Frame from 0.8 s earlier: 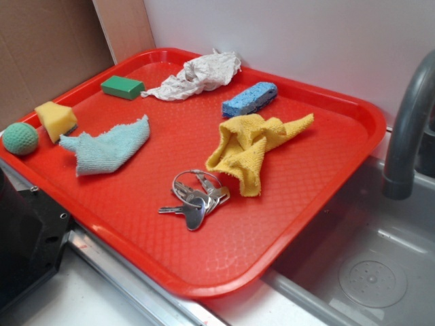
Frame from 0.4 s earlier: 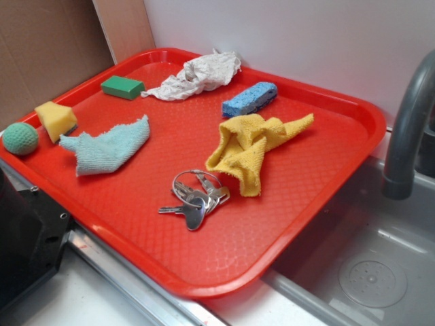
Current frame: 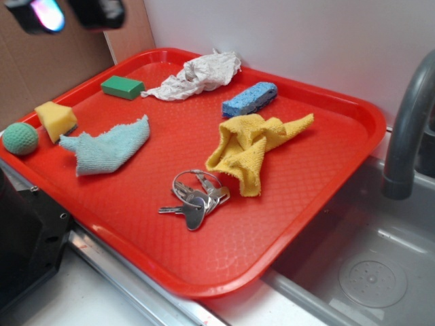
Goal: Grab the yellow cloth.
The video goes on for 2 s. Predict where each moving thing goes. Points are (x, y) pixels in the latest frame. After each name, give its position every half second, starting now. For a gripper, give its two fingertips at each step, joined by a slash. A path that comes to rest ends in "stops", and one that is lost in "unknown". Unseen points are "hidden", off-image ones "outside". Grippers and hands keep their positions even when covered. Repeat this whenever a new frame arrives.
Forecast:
yellow cloth: (252, 146) (252, 147) (250, 152) (199, 114) (99, 40)
black robot gripper: (48, 31)/(103, 28) (157, 82)/(218, 82) (200, 130)/(243, 139) (176, 109)/(204, 121) (134, 69)/(154, 79)

